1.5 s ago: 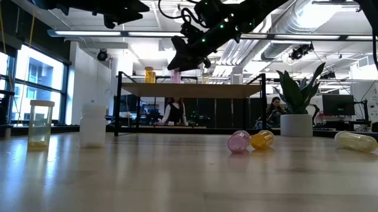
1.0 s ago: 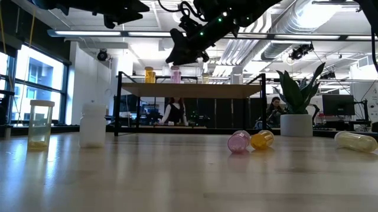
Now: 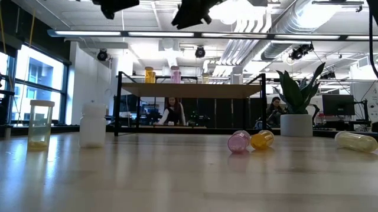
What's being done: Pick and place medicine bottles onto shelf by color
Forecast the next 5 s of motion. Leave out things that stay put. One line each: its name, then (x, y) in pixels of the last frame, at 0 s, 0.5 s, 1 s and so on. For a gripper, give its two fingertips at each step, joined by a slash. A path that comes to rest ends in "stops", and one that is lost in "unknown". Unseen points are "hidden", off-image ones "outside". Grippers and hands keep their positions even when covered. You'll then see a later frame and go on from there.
robot's left gripper: (140, 3)/outside (136, 2)/outside (127, 14)/outside (103, 46)/(102, 32) (105, 47)/(106, 35) (103, 52)/(106, 44) stops
robot's right gripper: (172, 24)/(177, 28) (190, 33)/(192, 37) (202, 28)/(203, 36) (183, 8)/(184, 22) outside (121, 4)/(127, 21) (105, 49)/(110, 59) (92, 82)/(100, 89) (92, 89)/(98, 94) (83, 105)/(91, 109) (72, 117)/(80, 120)

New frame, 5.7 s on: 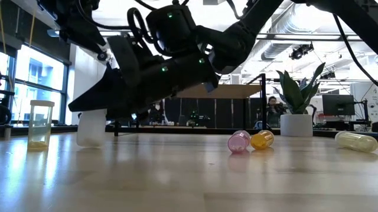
white plastic bottle: (92, 124) (105, 88) (120, 47) (151, 21) (196, 5) (230, 16) (235, 48) (234, 69) (234, 77) stops
robot's left gripper: (102, 53)/(105, 46) (103, 52)/(103, 47) (109, 37)/(110, 33) (118, 26)/(122, 23) (117, 23)/(124, 21) (113, 26)/(121, 24) stops
robot's right gripper: (73, 110)/(80, 117) (88, 74)/(95, 84) (102, 41)/(109, 52) (138, 10)/(144, 18) outside (225, 9)/(229, 10) (228, 46)/(231, 47) (227, 64)/(230, 66) (225, 74)/(228, 76) (228, 78)/(230, 80) (226, 80)/(229, 81)

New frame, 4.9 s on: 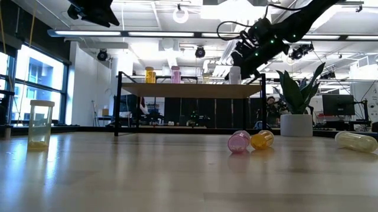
robot's right gripper: (226, 79)/(229, 81) (225, 80)/(228, 81) (226, 81)/(230, 82) (225, 80)/(230, 82) (226, 70)/(231, 72) (238, 65)/(243, 66) (241, 74)/(248, 76) (244, 77)/(251, 79) (242, 76)/(250, 77) (239, 54)/(246, 55) (239, 69)/(246, 71)

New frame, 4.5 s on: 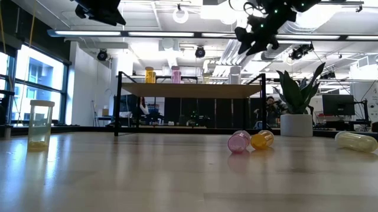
robot's right gripper: (239, 54)/(246, 55) (239, 69)/(246, 71) (240, 75)/(246, 78) (238, 82)/(244, 84) (237, 81)/(243, 84) (235, 80)/(242, 83) (234, 66)/(240, 68) (230, 52)/(234, 57) (229, 56)/(233, 59) (228, 66)/(233, 67) (231, 68)/(236, 68)

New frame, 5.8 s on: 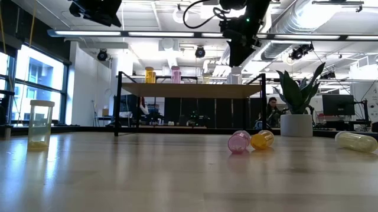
robot's left gripper: (112, 25)/(121, 26) (112, 25)/(121, 26) (111, 27)/(120, 28) (117, 26)/(125, 25) (128, 19)/(133, 14) (125, 17)/(127, 7) (102, 29)/(100, 17) (87, 47)/(83, 35) stops
robot's right gripper: (231, 67)/(235, 67) (232, 68)/(237, 68) (232, 53)/(237, 54) (256, 46)/(262, 48) (279, 52)/(288, 58) (300, 56)/(314, 65) (321, 78)/(341, 84) (344, 110)/(368, 110) (345, 127)/(370, 126) (347, 149)/(372, 147) (351, 154)/(366, 154)

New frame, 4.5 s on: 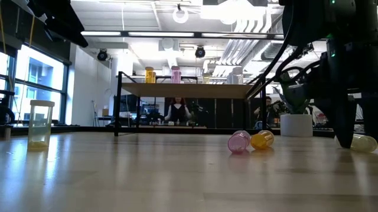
pale yellow translucent bottle: (356, 142) (349, 141) (309, 101) (259, 63) (207, 29) (199, 30) (191, 30) (189, 27) (188, 26) (187, 25) (188, 31)
robot's left gripper: (86, 46)/(83, 33) (86, 46)/(83, 33) (90, 40)/(86, 25) (110, 19)/outside (140, 26)/(140, 3) (163, 35)/(166, 13) (179, 38)/(183, 15) (179, 34)/(182, 13) (181, 30)/(183, 15) (181, 28)/(182, 17) (182, 33)/(183, 22)
robot's right gripper: (347, 149)/(372, 147) (351, 154)/(366, 154) (316, 118)/(326, 119) (254, 54)/(260, 60) (208, 33)/(212, 40) (192, 32)/(194, 39) (192, 33)/(194, 41) (188, 29)/(190, 36) (188, 29)/(190, 36) (188, 29)/(190, 36) (195, 20)/(198, 35)

